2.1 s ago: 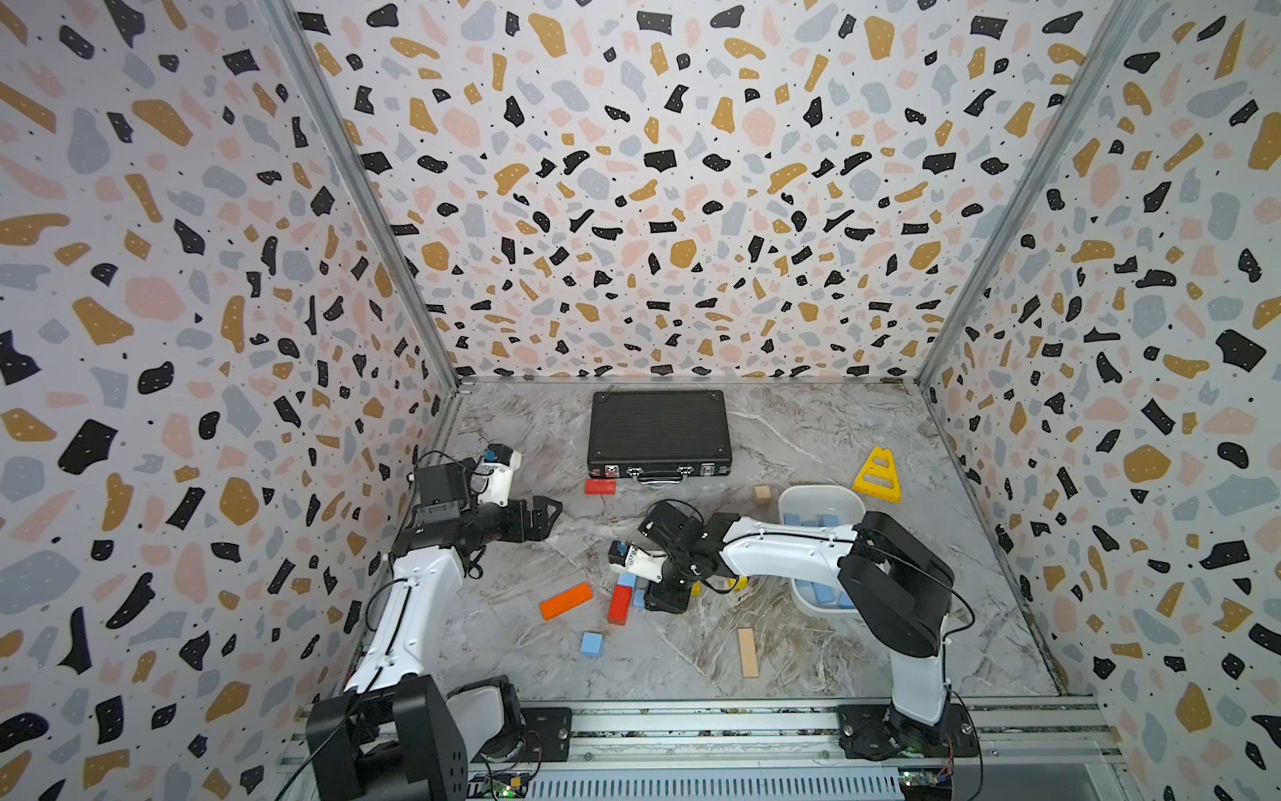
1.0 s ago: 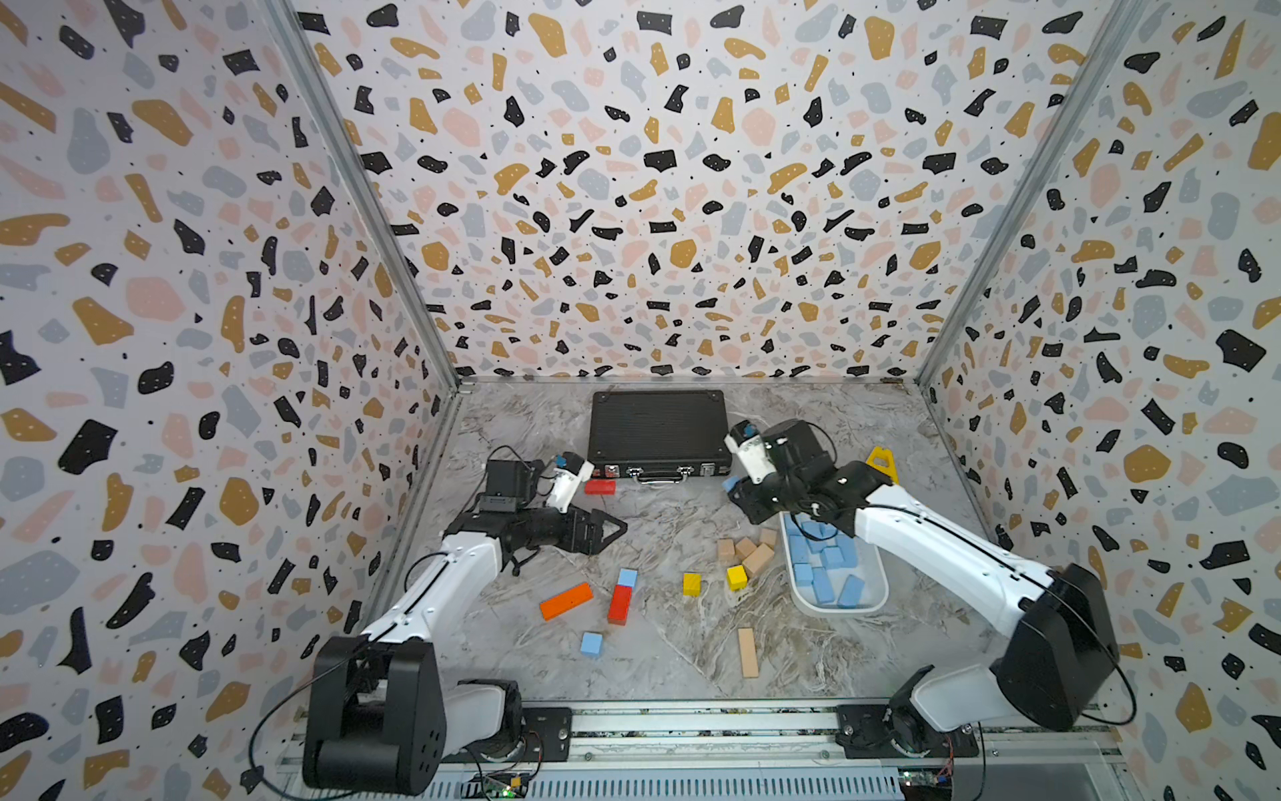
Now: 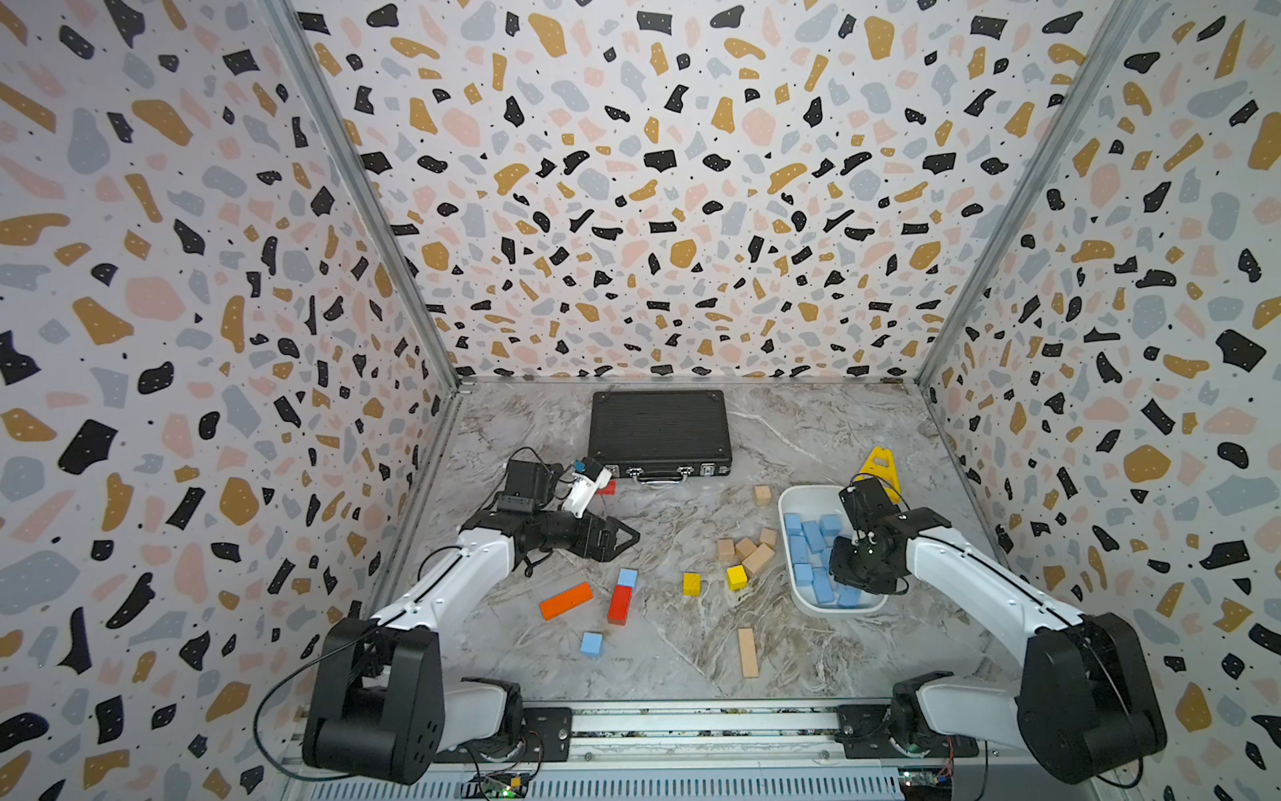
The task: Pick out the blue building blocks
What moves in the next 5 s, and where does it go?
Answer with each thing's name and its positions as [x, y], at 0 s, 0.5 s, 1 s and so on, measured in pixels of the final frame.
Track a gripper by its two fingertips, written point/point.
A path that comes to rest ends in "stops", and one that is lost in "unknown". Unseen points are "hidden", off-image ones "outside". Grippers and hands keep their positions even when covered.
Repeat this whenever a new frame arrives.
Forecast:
light blue block: [627, 577] [627, 577] [627, 577] [627, 577] [627, 577] [627, 577] [627, 577] [627, 577] [627, 572] [654, 536] [693, 491]
left gripper: [638, 539]/[638, 533] [638, 539]/[638, 533] [638, 539]/[638, 533] [620, 529]/[620, 523] [590, 512]/[590, 506] [560, 504]/[560, 498] [554, 505]/[554, 499] [554, 505]/[554, 499] [558, 505]/[558, 499] [584, 512]/[584, 506] [626, 526]/[626, 520]
right gripper: [831, 575]/[837, 561] [829, 570]/[835, 555] [827, 565]/[833, 549] [784, 559]/[791, 542] [713, 552]/[722, 534] [663, 575]/[673, 557] [641, 591]/[651, 572] [626, 591]/[636, 571] [619, 584]/[632, 564] [647, 547]/[660, 528] [723, 498]/[735, 482]

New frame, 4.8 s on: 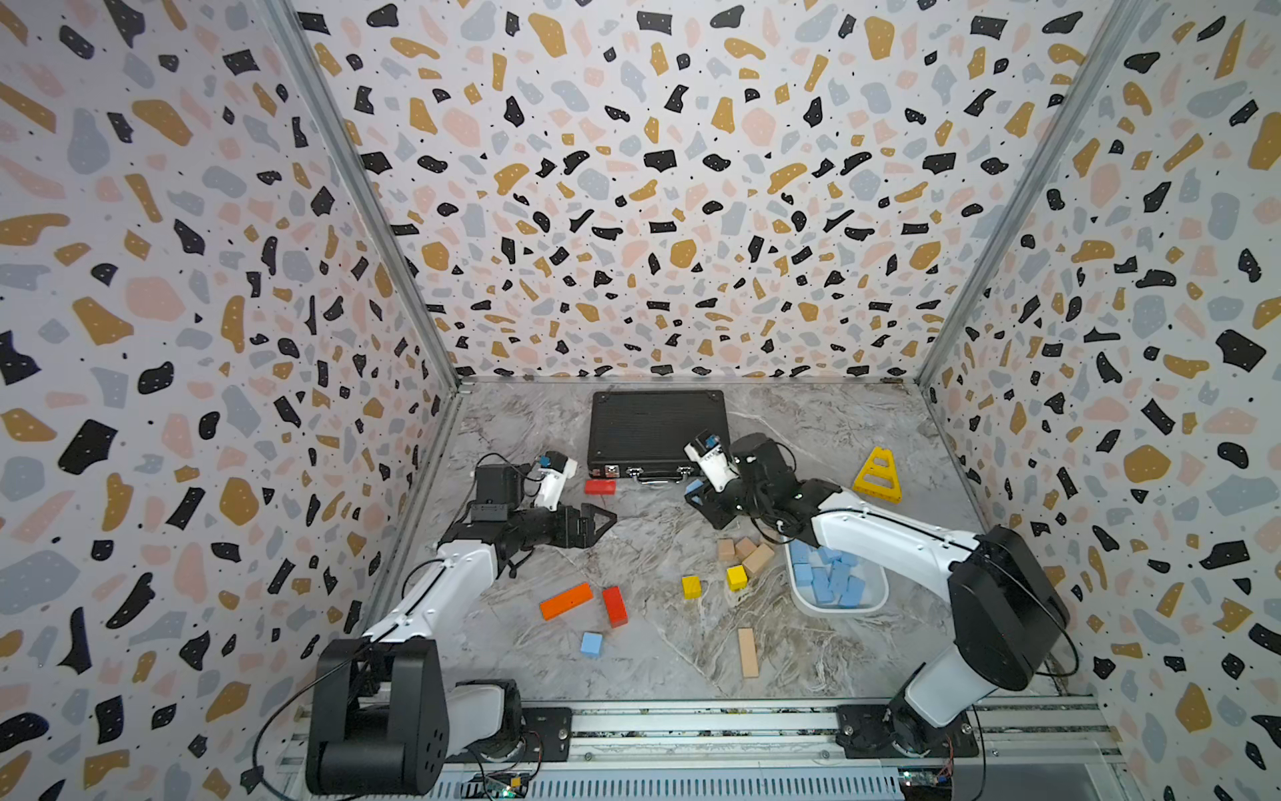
light blue block: [693, 491] hidden hidden hidden hidden hidden hidden hidden hidden [811, 527] [811, 527]
left gripper: [617, 521]/[617, 515] [640, 534]/[640, 528] [654, 543]/[654, 537] [651, 544]/[651, 538] [648, 547]/[648, 541] [648, 547]/[648, 541] [647, 547]/[647, 541] [631, 542]/[631, 536] [593, 531]/[593, 525] [556, 520]/[556, 514] [553, 519]/[553, 513]
right gripper: [686, 499]/[699, 483] [778, 496]/[789, 481] [835, 502]/[844, 488] [831, 518]/[839, 504] [815, 525]/[823, 512] [809, 525]/[817, 511] [806, 528]/[814, 513] [774, 552]/[782, 534] [697, 605]/[703, 581] [621, 658]/[625, 628] [603, 658]/[606, 631]

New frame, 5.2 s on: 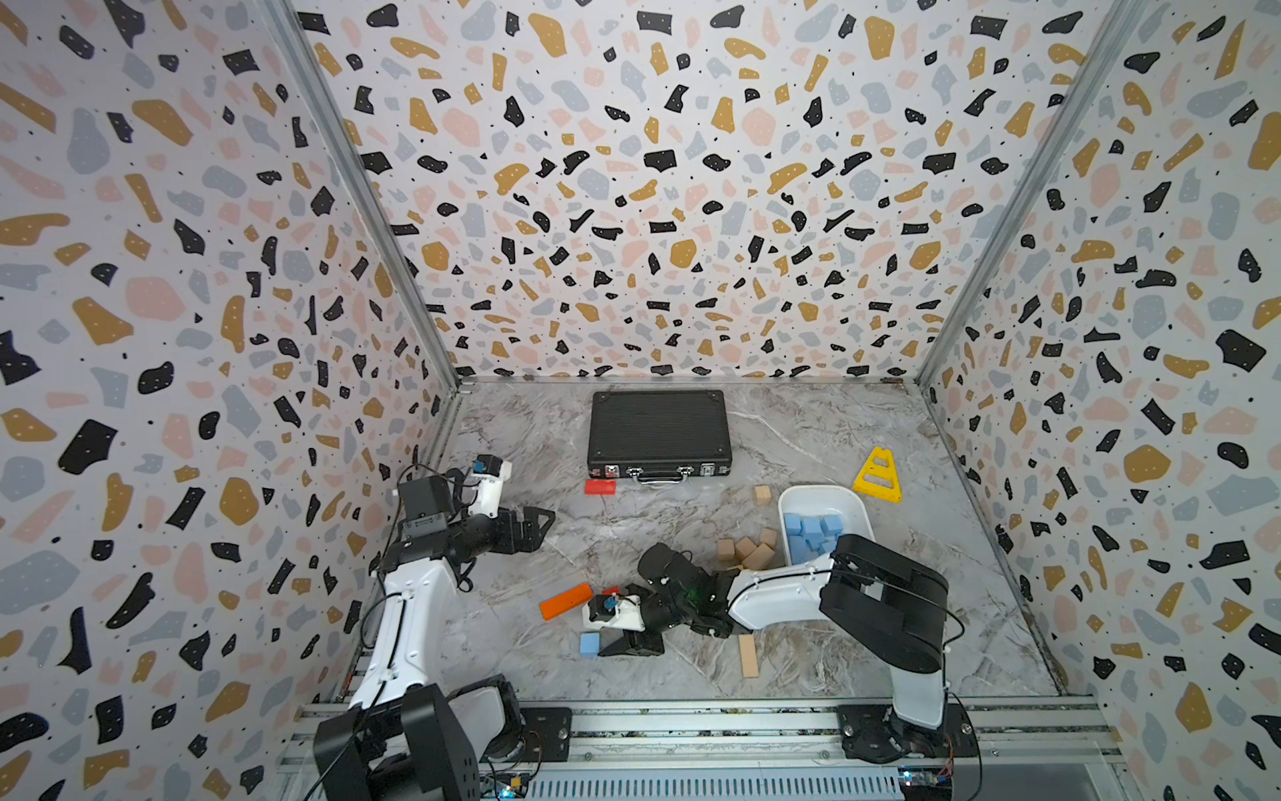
light blue block: [590, 643] [588, 641] [584, 637] [584, 637] [584, 634] [583, 630] [597, 612] [659, 550] [753, 515] hidden hidden
left gripper: [554, 519]/[554, 513] [554, 519]/[554, 513] [554, 519]/[554, 513] [555, 518]/[555, 512] [556, 517]/[556, 511] [557, 516]/[557, 510] [569, 511]/[569, 505] [610, 523]/[610, 517] [633, 533]/[633, 527] stops
right gripper: [598, 653]/[602, 629] [590, 651]/[596, 629] [580, 647]/[588, 627] [578, 649]/[588, 627] [574, 646]/[586, 624] [573, 640]/[587, 620] [588, 624]/[601, 604] [647, 558]/[666, 542] [748, 518]/[766, 510] [821, 540]/[836, 534] [804, 537]/[820, 531]

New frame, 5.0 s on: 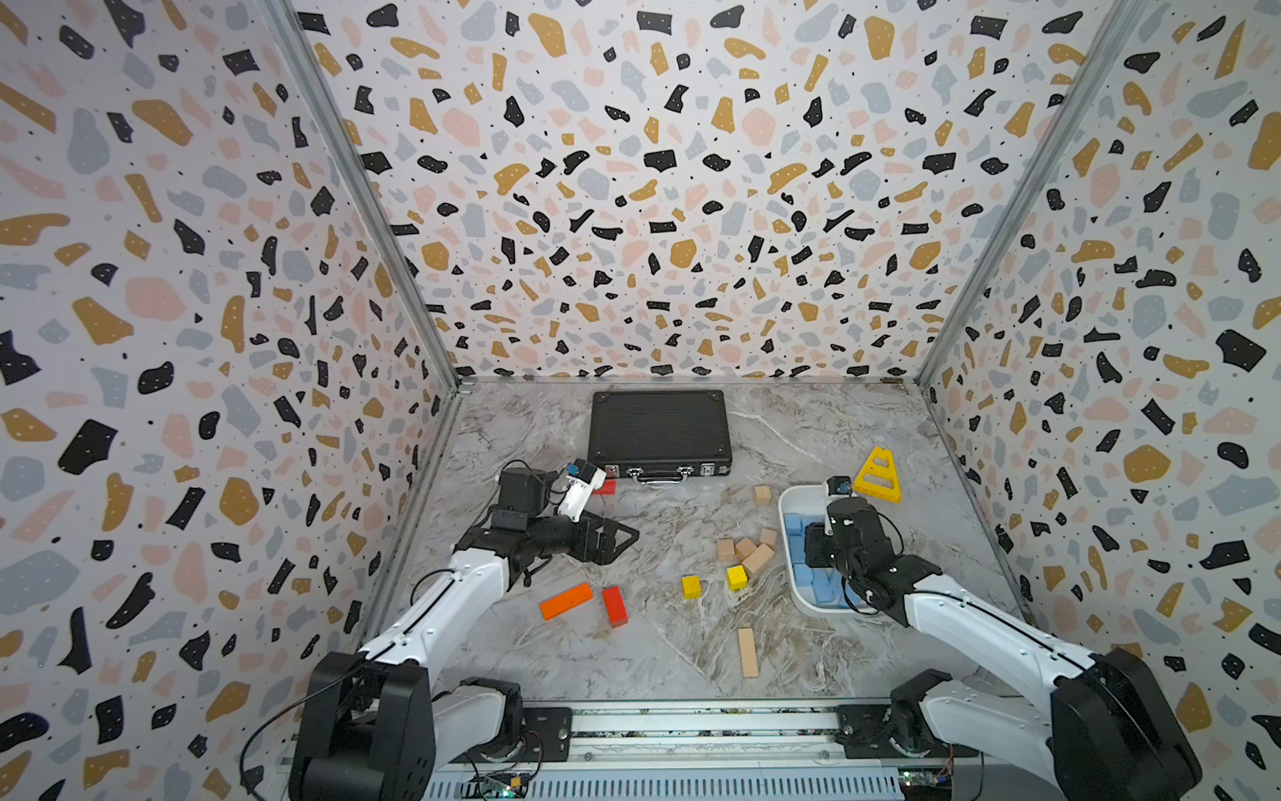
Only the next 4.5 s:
left gripper: [638, 537]/[638, 531] [637, 539]/[637, 533] [619, 533]/[619, 526] [567, 509]/[565, 501] [541, 510]/[536, 502] [535, 505]/[529, 497] [533, 506]/[527, 498] [536, 504]/[530, 496] [548, 501]/[542, 493] [558, 505]/[552, 497]
right gripper: [805, 537]/[821, 531] [794, 536]/[815, 530] [803, 527]/[825, 521] [847, 505]/[863, 499] [861, 500]/[875, 496] [845, 501]/[861, 499] stops

